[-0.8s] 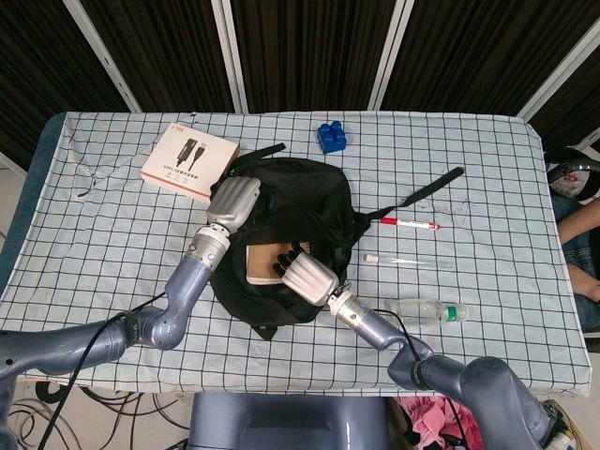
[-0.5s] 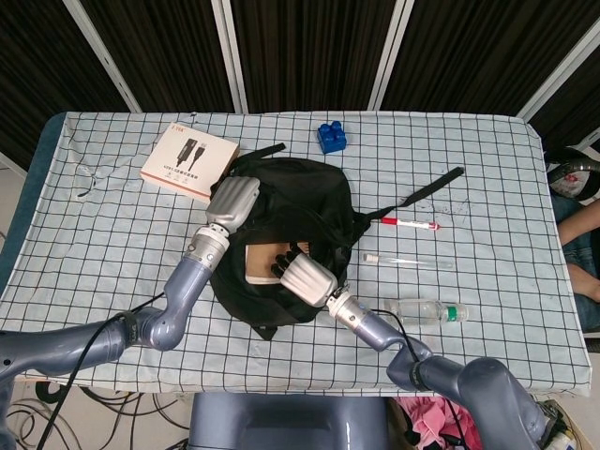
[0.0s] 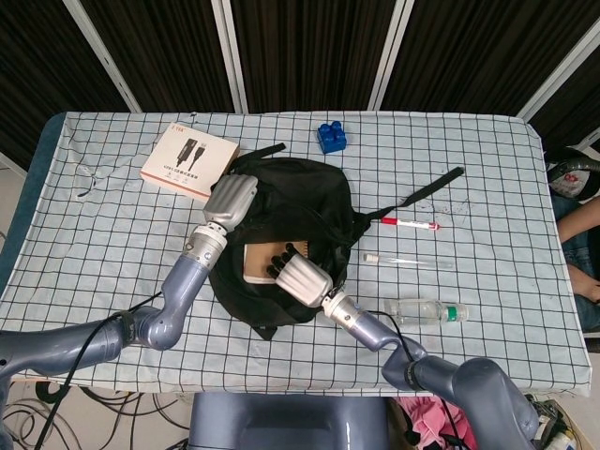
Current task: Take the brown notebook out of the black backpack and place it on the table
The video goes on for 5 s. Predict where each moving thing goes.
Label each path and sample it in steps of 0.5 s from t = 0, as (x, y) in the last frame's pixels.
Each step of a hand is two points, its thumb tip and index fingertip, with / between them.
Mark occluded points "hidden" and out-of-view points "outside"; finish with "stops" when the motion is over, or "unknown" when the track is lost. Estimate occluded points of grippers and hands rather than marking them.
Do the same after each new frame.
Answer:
brown spiral notebook: (276, 248) (275, 247) (275, 245) (281, 244) (304, 256) (341, 247) (402, 208) (406, 183) (340, 181) (307, 208) (308, 266)
left robot hand: (253, 221)/(262, 188) (253, 221)/(262, 188) (252, 221)/(261, 187) (251, 221)/(259, 188) (253, 224)/(262, 191) (259, 235)/(270, 197) (259, 260)/(280, 207) (230, 264)/(252, 193) (220, 252)/(239, 177) (216, 240)/(233, 174) (213, 236)/(233, 172)
right robot hand: (284, 267)/(270, 268) (283, 266)/(269, 267) (284, 264)/(269, 264) (291, 264)/(275, 262) (323, 264)/(313, 256) (371, 243)/(363, 231) (437, 204)/(422, 193) (439, 179)/(433, 167) (365, 175)/(359, 161) (332, 202)/(323, 188) (360, 251)/(345, 214)

